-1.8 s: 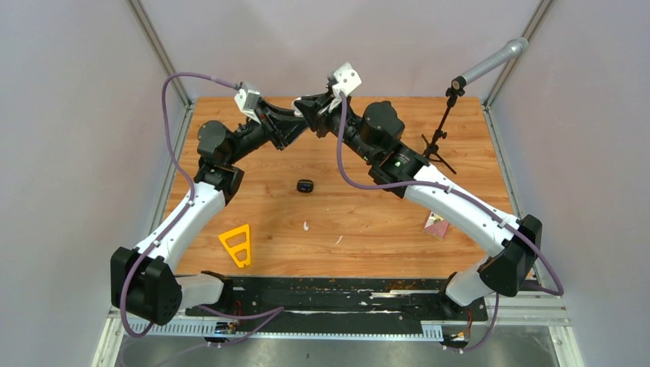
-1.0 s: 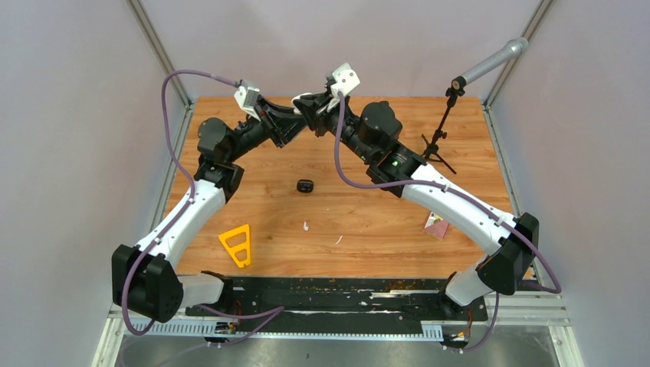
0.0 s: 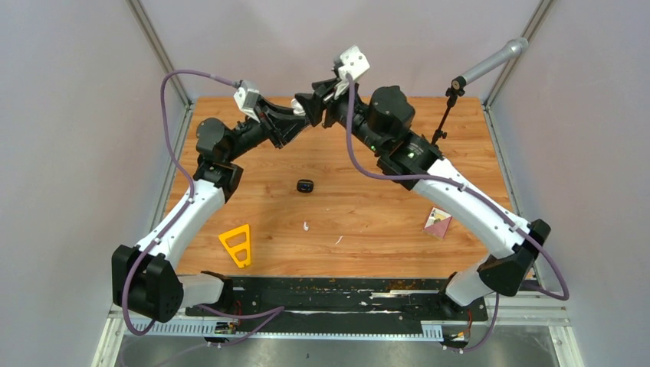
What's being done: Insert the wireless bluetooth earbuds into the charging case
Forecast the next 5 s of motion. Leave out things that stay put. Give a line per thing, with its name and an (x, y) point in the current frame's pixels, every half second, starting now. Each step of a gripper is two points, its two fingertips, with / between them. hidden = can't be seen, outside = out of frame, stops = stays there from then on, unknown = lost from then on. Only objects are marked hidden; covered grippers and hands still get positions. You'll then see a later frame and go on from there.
white charging case: (302, 105) (308, 120) (309, 133) (306, 148) (305, 155) (304, 158) (302, 159) (302, 159) (302, 159) (303, 157) (304, 154)
robot's left gripper: (309, 113)/(312, 117) (312, 125)/(314, 130) (311, 140)/(313, 146) (308, 154)/(310, 161) (307, 160)/(309, 167) (307, 164)/(309, 171) (307, 166)/(309, 172) (308, 166)/(310, 173) (308, 167)/(309, 174) (306, 164)/(308, 171) (305, 158)/(308, 164)
robot's right gripper: (298, 94)/(312, 84) (357, 91)/(375, 80) (344, 127)/(350, 114) (314, 151)/(315, 141) (305, 168)/(304, 155) (303, 169)/(301, 156) (301, 170)/(300, 158) (302, 171)/(300, 160) (302, 169)/(301, 162) (301, 162)/(301, 155) (317, 158)/(318, 152)

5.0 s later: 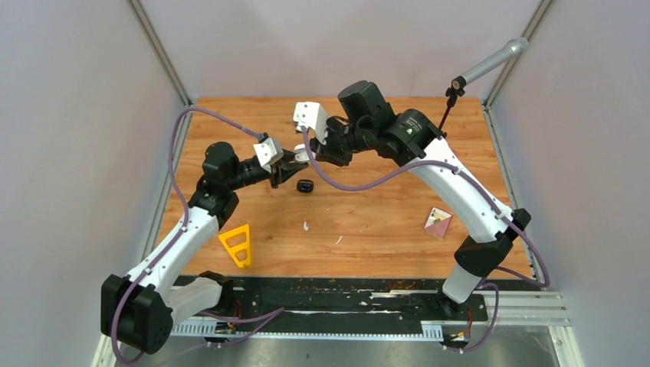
robot's right gripper: (317, 158)/(318, 152) (316, 159)/(318, 153) (313, 159)/(315, 151) (313, 156)/(319, 138) (335, 158)/(338, 141) (325, 162)/(328, 147) (324, 162)/(328, 148) (321, 168)/(324, 149) (317, 162)/(323, 145) (319, 159)/(324, 143) (345, 171)/(350, 161)

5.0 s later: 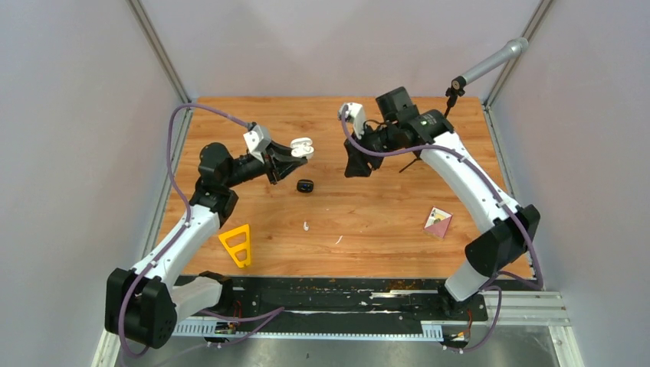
white charging case: (302, 148) (281, 134) (279, 133) (277, 133) (277, 133) (278, 133) (278, 133) (282, 124) (293, 120) (309, 121) (307, 116)
white earbud: (308, 150) (288, 136) (285, 135) (283, 135) (283, 135) (284, 135) (284, 135) (289, 125) (299, 121) (315, 123) hidden
robot's left gripper: (304, 154)/(307, 159) (285, 140)/(289, 145) (280, 139)/(285, 144) (280, 139)/(285, 144) (280, 139)/(285, 144) (281, 139)/(285, 144) (281, 139)/(286, 144) (284, 136)/(288, 140) (291, 113)/(295, 117) (311, 127)/(314, 132) (310, 121)/(313, 126)
robot's right gripper: (345, 175)/(350, 166) (315, 212)/(313, 205) (305, 227)/(300, 220) (310, 232)/(304, 226) (308, 232)/(303, 226) (306, 231)/(300, 225) (303, 228)/(301, 225) (305, 220)/(304, 217) (319, 148)/(320, 145) (294, 102)/(294, 99) (283, 99)/(284, 96)

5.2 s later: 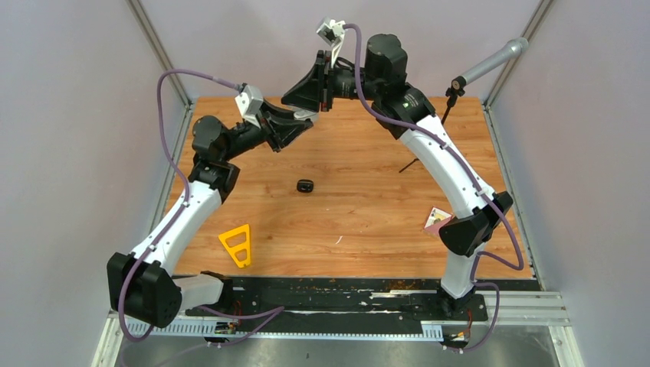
white charging case: (306, 114) (299, 105) (295, 100) (292, 97) (292, 96) (291, 96) (290, 94) (289, 94) (288, 93) stops
robot's left gripper: (309, 116)/(312, 122) (306, 108)/(309, 113) (301, 104)/(305, 109) (300, 101)/(304, 106) (300, 101)/(304, 106) (300, 102)/(303, 106) (299, 101)/(302, 106) (299, 101)/(302, 106) (298, 99)/(301, 103) stops

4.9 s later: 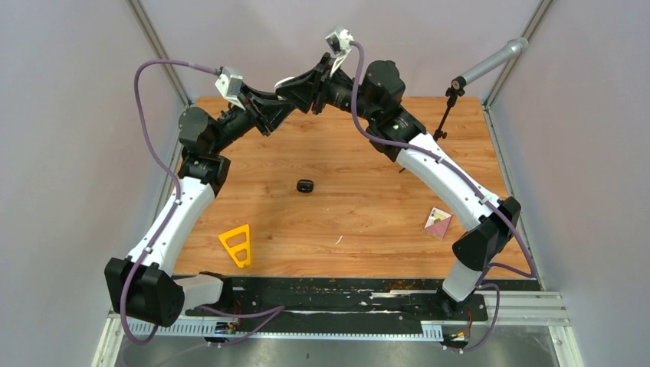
white charging case: (285, 90) (286, 91) (286, 92) (288, 94) (289, 96) (291, 100) (295, 109) stops
robot's left gripper: (294, 97)/(298, 101) (295, 99)/(299, 103) (296, 101)/(299, 105) (298, 103)/(301, 107) (298, 103)/(301, 108) (299, 105)/(302, 110) (301, 119)/(304, 124) stops
robot's right gripper: (278, 88)/(283, 83) (279, 90)/(283, 85) (279, 94)/(283, 87) (281, 93)/(285, 85) (278, 91)/(284, 79) (290, 81)/(299, 65) (309, 106)/(315, 92) (296, 119)/(302, 107) (291, 118)/(297, 107) (291, 115)/(296, 107) (289, 115)/(292, 109)

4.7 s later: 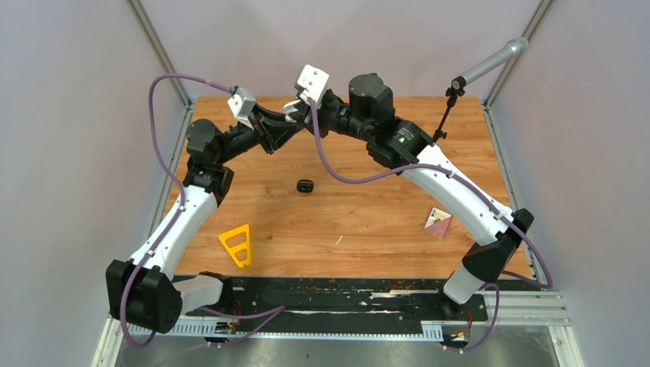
white charging case: (295, 112) (295, 114) hidden hidden hidden hidden hidden hidden hidden hidden (305, 139)
robot's left gripper: (300, 119)/(304, 124) (300, 120)/(303, 125) (301, 124)/(304, 129) (302, 129)/(305, 135) (304, 133)/(306, 139) (304, 134)/(306, 140) (304, 134)/(307, 140) (306, 140)/(309, 146) stops
robot's right gripper: (289, 115)/(293, 108) (289, 116)/(291, 110) (290, 119)/(291, 113) (291, 124)/(291, 117) (291, 129)/(291, 123) (292, 130)/(292, 124) (293, 131)/(293, 125) (293, 138)/(292, 130) (292, 146)/(290, 128) (291, 143)/(290, 116) (309, 123)/(314, 97)

